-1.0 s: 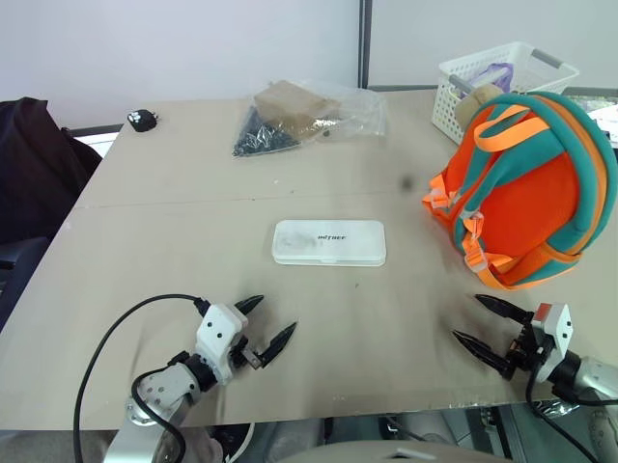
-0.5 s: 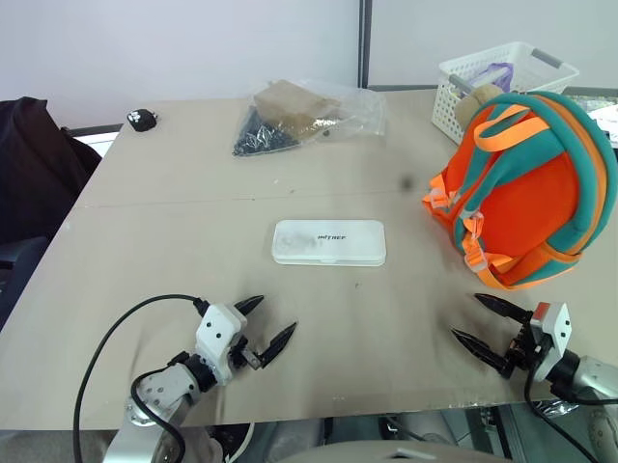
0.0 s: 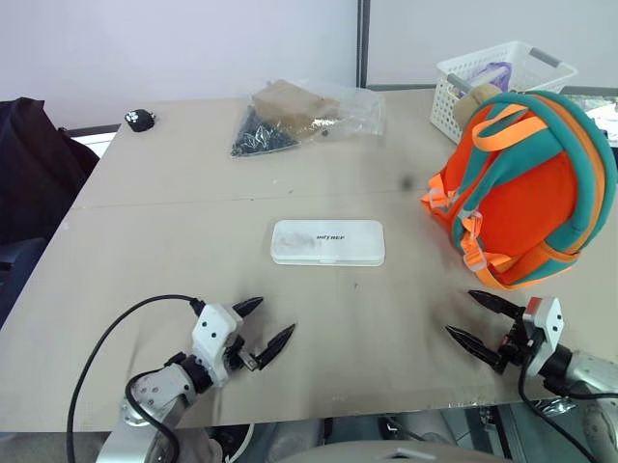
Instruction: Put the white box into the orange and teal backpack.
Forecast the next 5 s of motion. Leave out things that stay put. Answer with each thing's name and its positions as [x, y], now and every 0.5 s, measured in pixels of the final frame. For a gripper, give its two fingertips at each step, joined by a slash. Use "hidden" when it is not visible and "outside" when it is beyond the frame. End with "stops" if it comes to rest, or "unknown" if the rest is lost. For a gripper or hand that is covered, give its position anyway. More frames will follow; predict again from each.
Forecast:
white plastic box: [328, 242] [328, 242] [328, 242] [331, 240] [327, 233] [298, 206] [283, 173] [288, 159] [295, 145] [309, 134] [338, 154]
orange and teal backpack: [527, 188] [529, 186] [524, 182] [518, 183] [512, 183] [509, 179] [509, 176] [490, 174] [454, 181] [458, 181] [464, 181]
beige plush zipper charm: [479, 107] [483, 103] [487, 100] [494, 102] [494, 102] [489, 100] [483, 101] [449, 109] [364, 133] [381, 145] [393, 176]
left gripper: [295, 324]/[263, 297] [259, 255]/[253, 258] [299, 229]/[292, 241] [304, 233]/[298, 240] [300, 229]/[294, 234] [269, 204]/[266, 211] [254, 177]/[252, 185] [259, 167]/[257, 174] [267, 155]/[265, 164] [276, 145]/[272, 155] [308, 163]/[302, 171]
right gripper: [445, 326]/[468, 291] [418, 251]/[430, 241] [399, 236]/[403, 232] [390, 238]/[393, 235] [386, 239]/[396, 231] [407, 198]/[438, 191] [437, 137]/[464, 150] [424, 130]/[438, 142] [423, 188]/[432, 193] stops

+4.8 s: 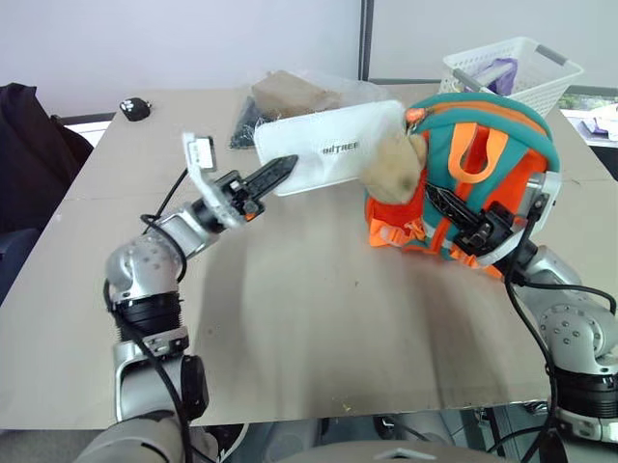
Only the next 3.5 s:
white plastic box: [330, 147] [350, 166] hidden hidden hidden hidden hidden hidden
beige plush zipper charm: [394, 168] [392, 187] [388, 171] [384, 154] [381, 137] [381, 122] [334, 200] [333, 205]
left gripper: [298, 155]/[294, 164] [323, 175]/[316, 180] [339, 179]/[330, 172] [356, 184]/[344, 163] [374, 179]/[359, 150] [387, 129]/[378, 126] [334, 203]/[328, 201] [339, 226]/[325, 204]
right gripper: [425, 183]/[434, 189] [423, 188]/[432, 193] [417, 185]/[426, 190] [412, 183]/[421, 187] [407, 181]/[415, 185] [401, 183]/[409, 187] [399, 188]/[408, 192] [403, 201]/[410, 207]

